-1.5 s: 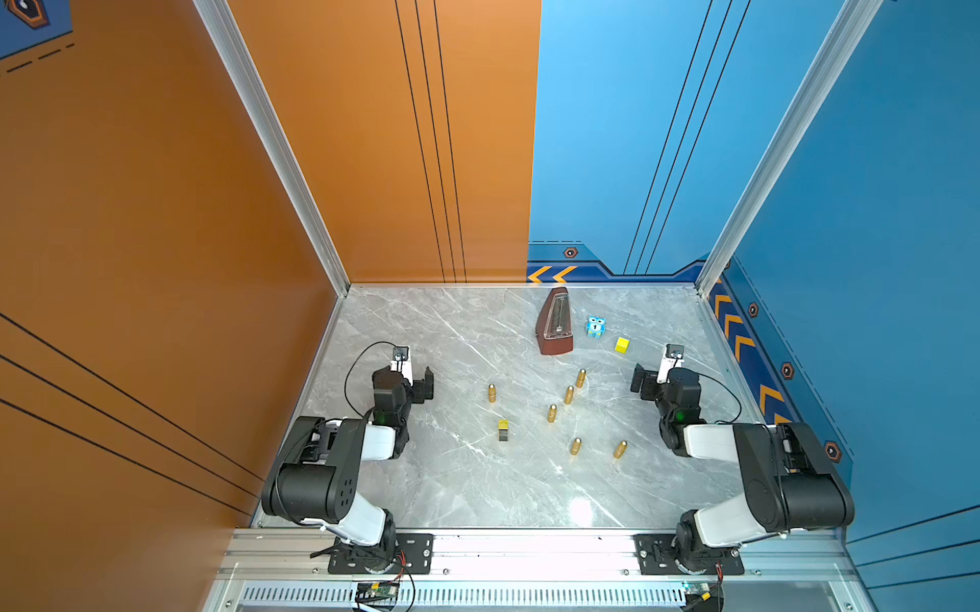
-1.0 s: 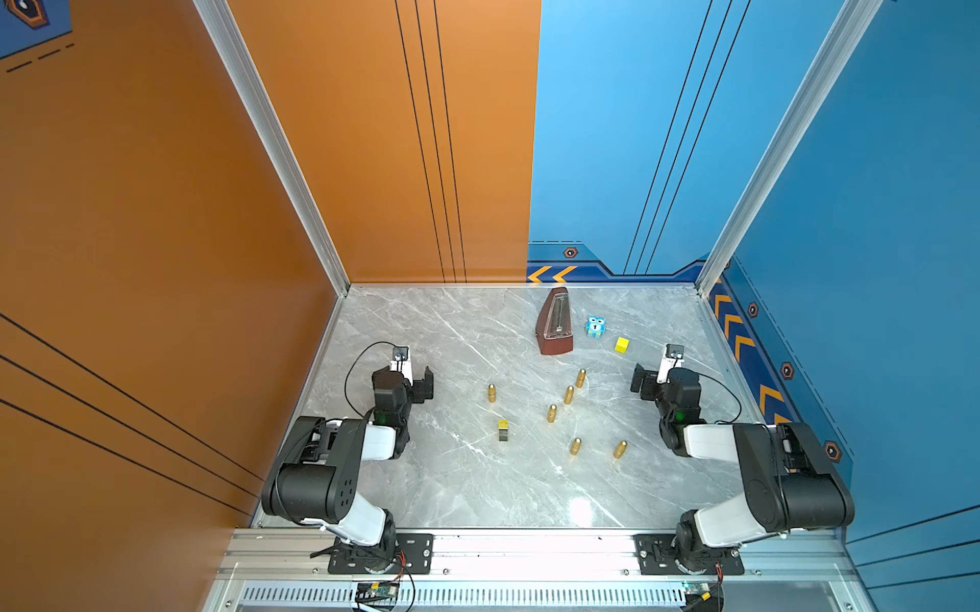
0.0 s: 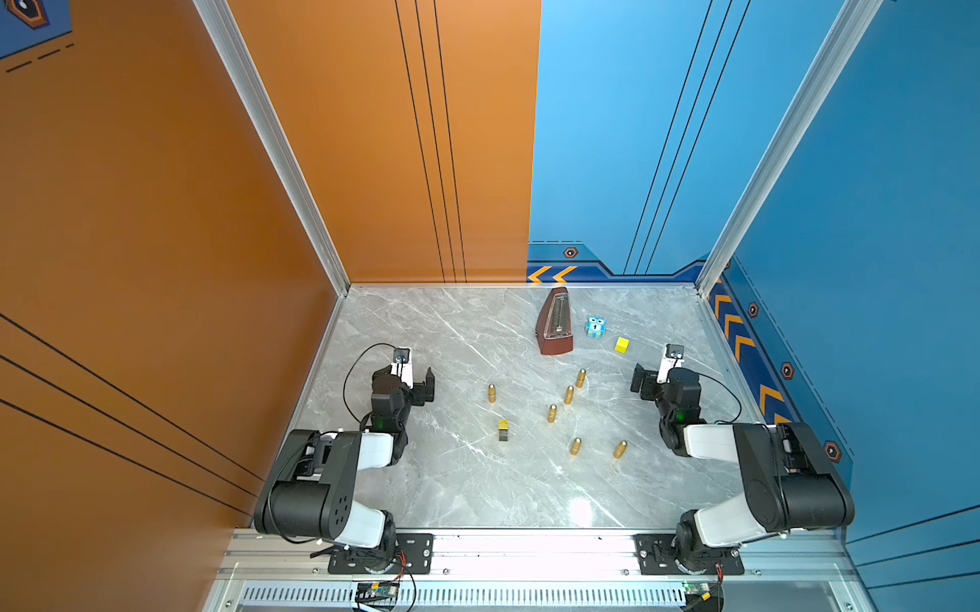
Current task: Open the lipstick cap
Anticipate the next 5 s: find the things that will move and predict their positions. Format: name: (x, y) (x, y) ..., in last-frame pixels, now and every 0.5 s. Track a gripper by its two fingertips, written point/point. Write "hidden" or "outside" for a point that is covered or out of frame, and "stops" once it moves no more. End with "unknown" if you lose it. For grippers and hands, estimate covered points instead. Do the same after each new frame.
gold lipstick body: (492, 395) (492, 395) (492, 395) (492, 395) (492, 395) (492, 395) hidden hidden hidden hidden (513, 393)
gold lipstick cap: (492, 390) (492, 390) (492, 390) (492, 390) (492, 390) (492, 390) hidden hidden hidden hidden (518, 387)
robot's left gripper: (393, 367)/(430, 370) (383, 368)/(423, 369) (372, 360)/(409, 351) (409, 377)/(446, 369) (434, 410)/(474, 413) (431, 418)/(471, 420) (431, 416)/(470, 420) (431, 416)/(471, 421) (431, 416)/(470, 421) (454, 396)/(490, 412) (489, 395)/(509, 415)
robot's right gripper: (638, 366)/(676, 370) (641, 357)/(679, 361) (670, 331)/(707, 347) (621, 344)/(656, 357) (529, 361)/(565, 359) (488, 383)/(512, 378) (484, 394)/(500, 389) (488, 394)/(497, 391) (489, 394)/(496, 393) (502, 379)/(509, 377) (512, 388)/(518, 388)

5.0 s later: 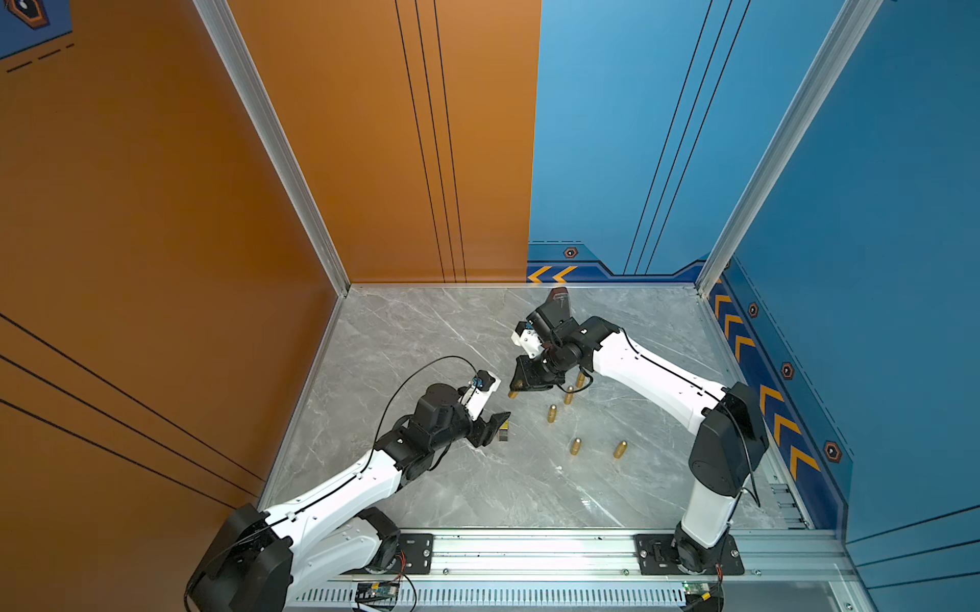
gold lipstick body: (513, 393) (513, 393) (513, 393) (508, 392) (507, 394) (506, 394) (504, 394) (502, 393) (497, 401) (485, 399) (474, 397)
gold lipstick cap: (518, 387) (518, 387) (519, 387) (514, 384) (513, 384) (512, 383) (511, 381) (510, 379) (520, 364) hidden hidden
robot's left gripper: (489, 395)/(509, 414) (508, 398)/(516, 408) (511, 400)/(516, 406) (506, 396)/(512, 402) (505, 397)/(511, 403) (504, 397)/(509, 403) (503, 394)/(509, 399) (500, 394)/(506, 400) (494, 405)/(500, 410) (481, 407)/(487, 411) (468, 404)/(475, 408)
robot's right gripper: (512, 388)/(518, 388) (508, 394)/(514, 394) (509, 396)/(515, 396) (505, 389)/(520, 388) (506, 386)/(514, 386) (506, 385)/(511, 385) (507, 381)/(512, 381) (505, 380)/(510, 380) (511, 370)/(515, 370) (518, 360)/(523, 360) (505, 370)/(511, 369)

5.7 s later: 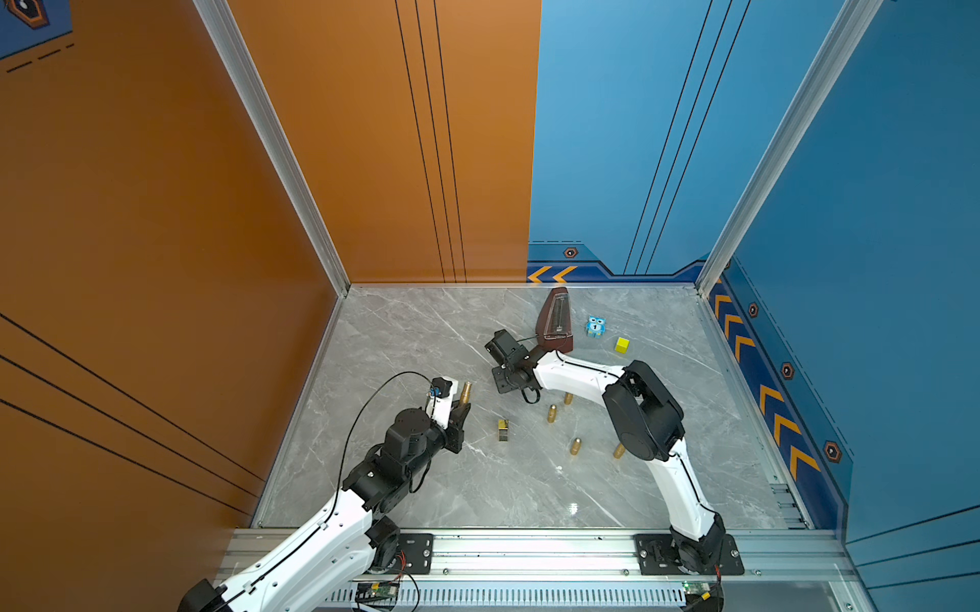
gold lipstick body: (465, 393) (467, 394) (470, 397) (476, 399) (485, 398) (489, 398) (490, 398) (494, 394) hidden hidden hidden
robot's left gripper: (462, 403)/(469, 406) (461, 402)/(468, 405) (461, 401)/(468, 404) (473, 407)/(479, 411) (481, 404)/(487, 409) (485, 405)/(491, 410) (487, 405)/(493, 410) (479, 397)/(497, 412) (452, 398)/(487, 416) (441, 403)/(478, 413) (441, 404)/(478, 413)
robot's right gripper: (506, 378)/(511, 376) (501, 381)/(512, 377) (500, 376)/(519, 370) (507, 374)/(525, 370) (486, 403)/(502, 400) (484, 403)/(495, 402) (485, 403)/(490, 402) (491, 394)/(497, 393) (493, 378)/(500, 376) stops

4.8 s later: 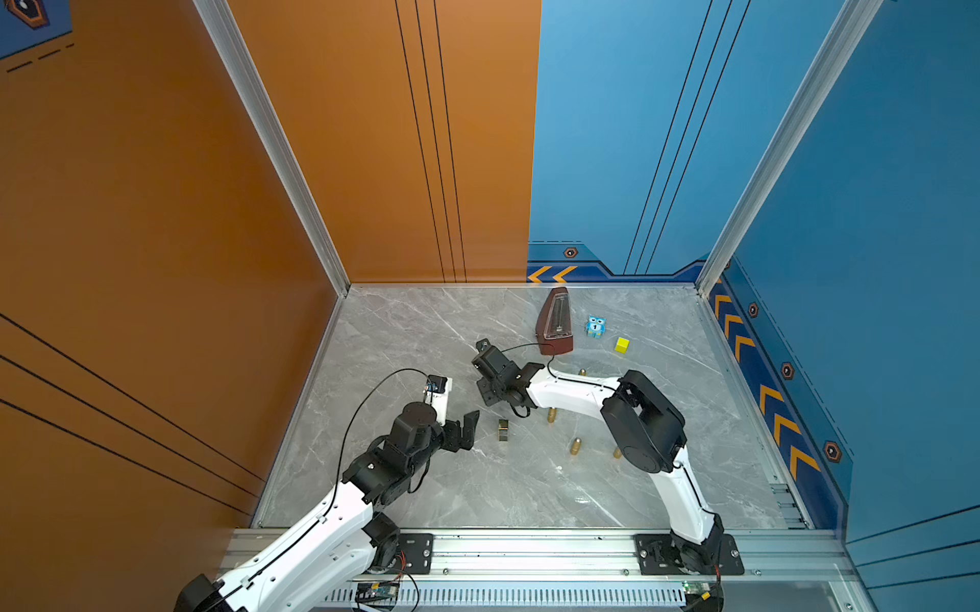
robot's left gripper: (441, 404)/(478, 414) (440, 403)/(477, 412) (438, 402)/(476, 410) (437, 401)/(475, 410) (437, 402)/(474, 410) (441, 401)/(478, 411) (466, 410)/(501, 427) (484, 416)/(518, 441) stops
robot's right gripper: (489, 383)/(495, 381) (488, 378)/(493, 375) (487, 378)/(493, 375) (485, 379)/(494, 374) (482, 377)/(496, 371) (489, 348)/(510, 341) (542, 360)/(566, 358) (546, 405)/(568, 404) (544, 414)/(561, 413) stops

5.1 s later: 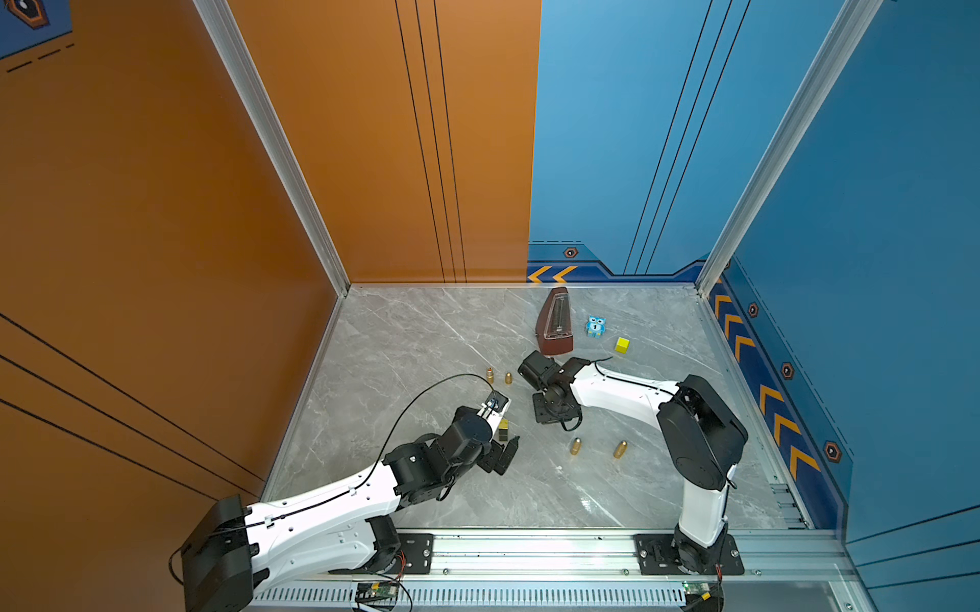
robot's left gripper: (483, 413)/(517, 439) (472, 403)/(508, 425) (474, 401)/(506, 425) (499, 408)/(516, 427) (513, 404)/(523, 416) (514, 402)/(522, 411) (514, 398)/(522, 407) (517, 399)/(522, 405) (510, 402)/(516, 407) stops
robot's right gripper: (550, 415)/(556, 415) (547, 411)/(554, 410) (538, 402)/(544, 401) (524, 400)/(529, 401) (515, 397)/(520, 398) (513, 396)/(518, 397) (513, 398)/(518, 399) (513, 398)/(518, 399) (513, 390)/(526, 392) (512, 391)/(519, 391) (513, 390)/(518, 390)

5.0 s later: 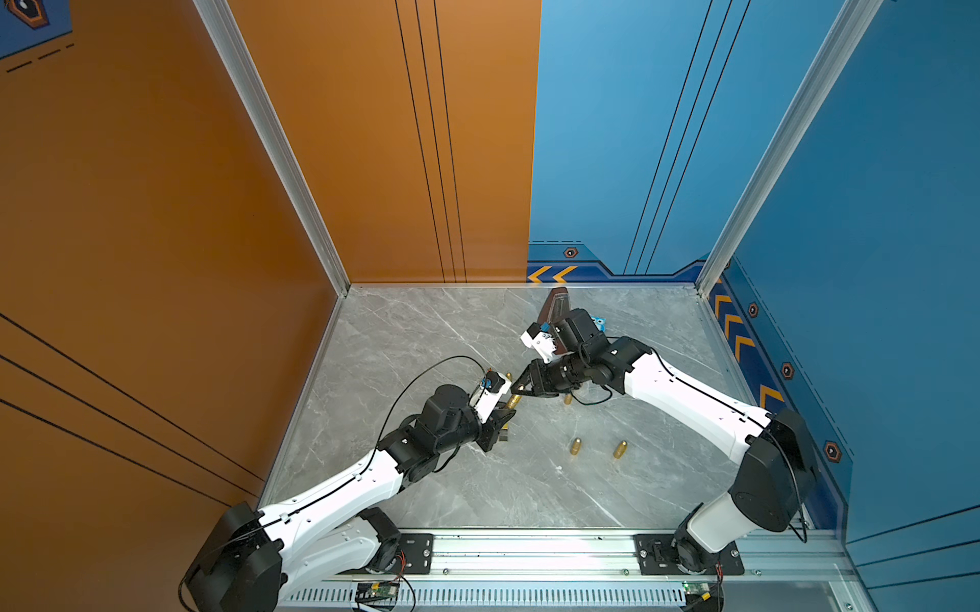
gold lipstick body: (513, 402) (507, 405) (491, 406) (475, 403) (468, 400) (464, 399) (464, 399) (469, 399) (480, 397) (489, 394) (491, 398)
robot's left gripper: (508, 407)/(514, 412) (501, 412)/(507, 417) (485, 410)/(492, 415) (470, 411)/(476, 415) (464, 408)/(471, 412) (461, 408)/(468, 411) (461, 407)/(468, 410) (465, 407)/(471, 410) (477, 404)/(483, 408) (488, 402)/(494, 406) (492, 403)/(498, 408)
robot's right gripper: (513, 390)/(518, 390) (519, 381)/(524, 382) (523, 382)/(528, 382) (513, 396)/(519, 394) (510, 393)/(515, 391) (505, 395)/(510, 392) (503, 396)/(512, 392) (503, 389)/(519, 384) (500, 390)/(518, 387) (488, 402)/(502, 400) (487, 399)/(494, 398)

